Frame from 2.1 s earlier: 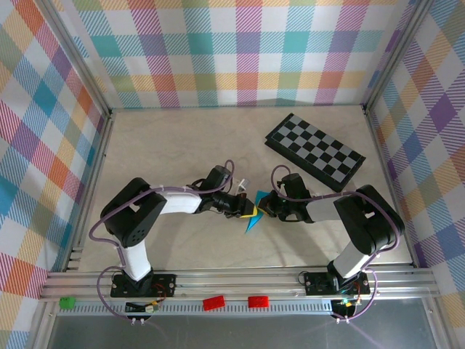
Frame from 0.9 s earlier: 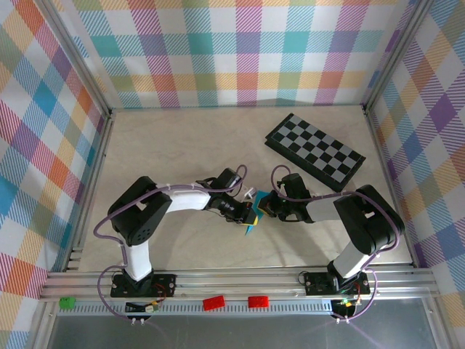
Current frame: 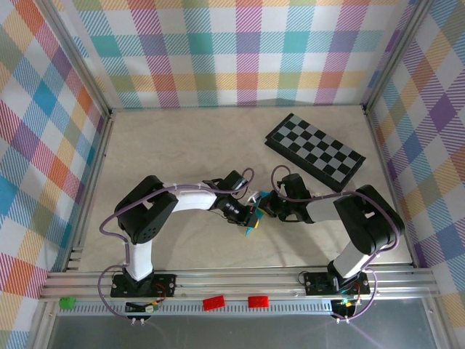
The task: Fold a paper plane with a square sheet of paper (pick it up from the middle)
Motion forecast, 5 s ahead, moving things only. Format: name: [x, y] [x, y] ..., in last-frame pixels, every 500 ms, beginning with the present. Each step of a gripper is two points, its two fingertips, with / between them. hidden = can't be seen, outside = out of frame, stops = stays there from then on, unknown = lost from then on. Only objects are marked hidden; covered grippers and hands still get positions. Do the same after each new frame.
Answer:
robot's left gripper: [256, 227]/[256, 227] [255, 229]/[255, 229] [252, 228]/[252, 228] [256, 220]/[256, 220] [254, 221]/[254, 221] [256, 212]/[256, 212] [254, 218]/[254, 218] stops
robot's right gripper: [260, 207]/[260, 207] [259, 207]/[260, 207] [258, 207]/[259, 207] [258, 207]/[259, 207] [258, 207]/[259, 207] [258, 207]/[259, 207] [259, 207]/[260, 208] [263, 204]/[263, 204] [261, 206]/[261, 206] [271, 198]/[272, 198] [285, 189]/[286, 190]

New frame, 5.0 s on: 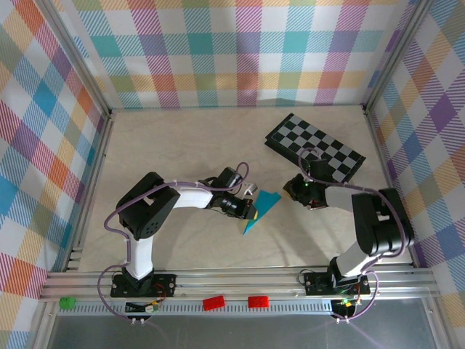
robot's left gripper: [255, 218]/[255, 218] [256, 218]/[256, 218] [255, 218]/[255, 218] [253, 232]/[253, 232] [250, 233]/[250, 233] [247, 227]/[251, 229] [240, 225]/[247, 228] [241, 229]/[245, 231] stops
robot's right gripper: [285, 189]/[286, 190] [264, 205]/[264, 206] stops

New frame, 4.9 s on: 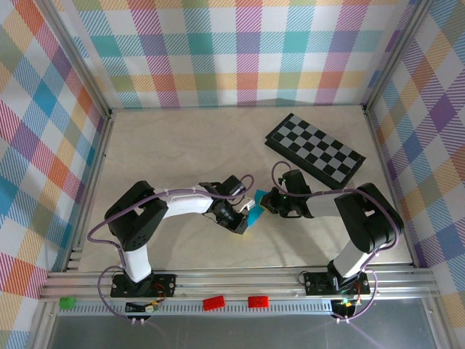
blue paper plane: [259, 207] [259, 207] [258, 208] [258, 210] [258, 210] [258, 210] [250, 208] [237, 204] [230, 207] stops
robot's left gripper: [243, 231]/[244, 232] [242, 233]/[242, 233] [237, 238]/[237, 238] [236, 210]/[236, 210] [241, 206]/[244, 206] [247, 208]/[251, 207] [255, 209]/[256, 208] [237, 194]/[237, 194] [226, 200]/[226, 200] [219, 210]/[226, 211] [221, 213]/[230, 214]
robot's right gripper: [262, 205]/[262, 205] [262, 205]/[262, 205] [262, 205]/[262, 205] [259, 207]/[260, 207] [272, 206]/[277, 209] [274, 217]/[279, 220] [273, 218]/[278, 220] [259, 200]/[268, 206] [236, 205]/[240, 207] [237, 210]/[238, 211] [237, 210]/[237, 210]

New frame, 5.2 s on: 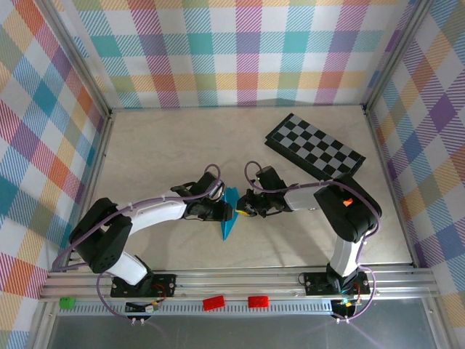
blue paper plane: [230, 211] [230, 211] [230, 212] [228, 212] [226, 211] [224, 210] [223, 210] [219, 210] stops
robot's left gripper: [221, 215]/[229, 216] [224, 217]/[230, 217] [227, 218]/[231, 219] [227, 219]/[227, 219] [221, 217]/[222, 217] [219, 216]/[223, 217] [216, 215]/[224, 216] [214, 215]/[227, 214] [188, 201]/[209, 197] [123, 188]/[149, 179] [138, 178]/[162, 174]
robot's right gripper: [237, 210]/[238, 210] [237, 210]/[238, 211] [237, 210]/[238, 211] [236, 208]/[240, 211] [256, 204]/[262, 208] [260, 203]/[266, 207] [264, 203]/[271, 207] [268, 197]/[274, 200] [292, 185]/[309, 191] [311, 184]/[334, 183] [309, 172]/[331, 170]

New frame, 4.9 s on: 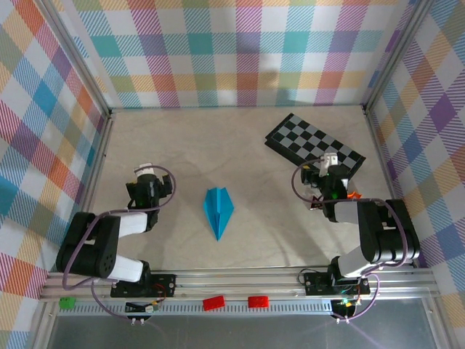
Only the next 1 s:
robot's left gripper: [136, 181]/[161, 177] [141, 174]/[166, 171] [143, 174]/[168, 171]

